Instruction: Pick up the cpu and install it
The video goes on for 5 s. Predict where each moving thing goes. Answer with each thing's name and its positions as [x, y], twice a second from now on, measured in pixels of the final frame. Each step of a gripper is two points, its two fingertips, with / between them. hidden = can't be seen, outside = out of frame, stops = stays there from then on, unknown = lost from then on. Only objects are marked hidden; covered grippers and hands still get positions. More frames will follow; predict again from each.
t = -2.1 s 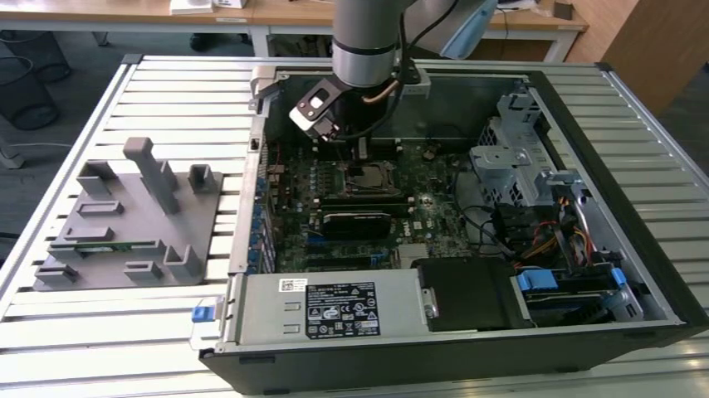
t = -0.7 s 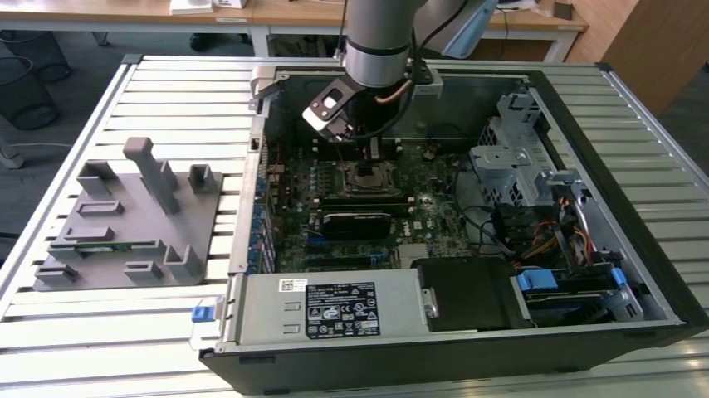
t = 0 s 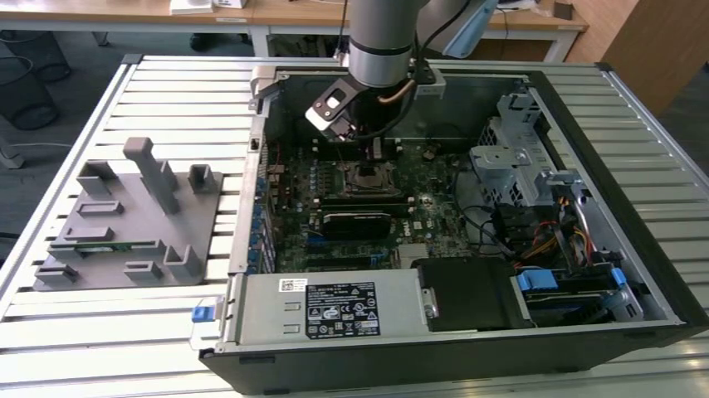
gripper: [365, 179]/[365, 178] [366, 179]/[366, 178] [366, 179]/[366, 178] [366, 178]/[366, 178] [367, 176]/[366, 175] [367, 173]/[367, 173] [367, 170]/[367, 170] [368, 166]/[368, 166] [368, 162]/[368, 161] [369, 156]/[369, 156] [369, 153]/[369, 153]

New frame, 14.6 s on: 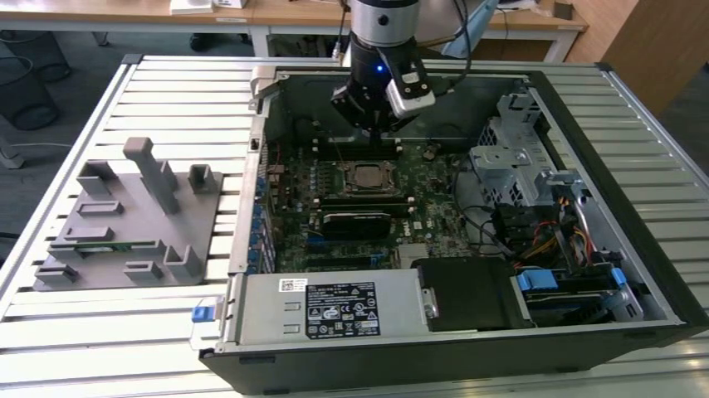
gripper: [373, 153]/[373, 153] [372, 153]/[372, 153] [370, 153]/[370, 153] [370, 153]/[369, 153] [366, 154]/[365, 154] [357, 154]/[356, 154] [349, 154]/[348, 154] [341, 154]/[340, 154] [333, 155]/[333, 155] [326, 155]/[325, 155] [323, 150]/[323, 150]

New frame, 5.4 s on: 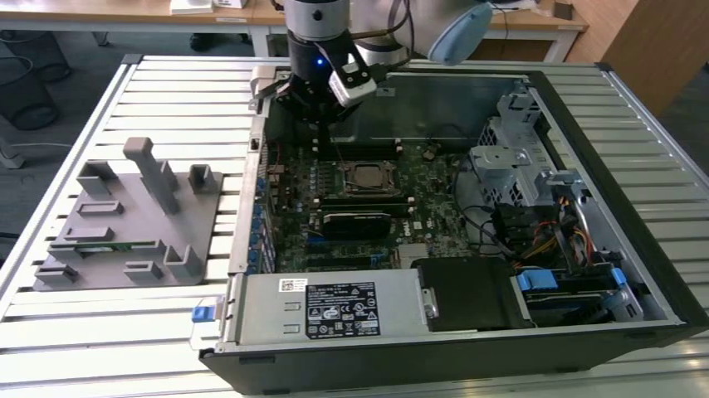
metal CPU socket lever: [339, 154] [339, 154] [342, 152] [348, 149] [359, 152] stops
gripper: [323, 145]/[323, 145] [325, 145]/[325, 145] [337, 144]/[336, 144] [341, 144]/[340, 144] stops

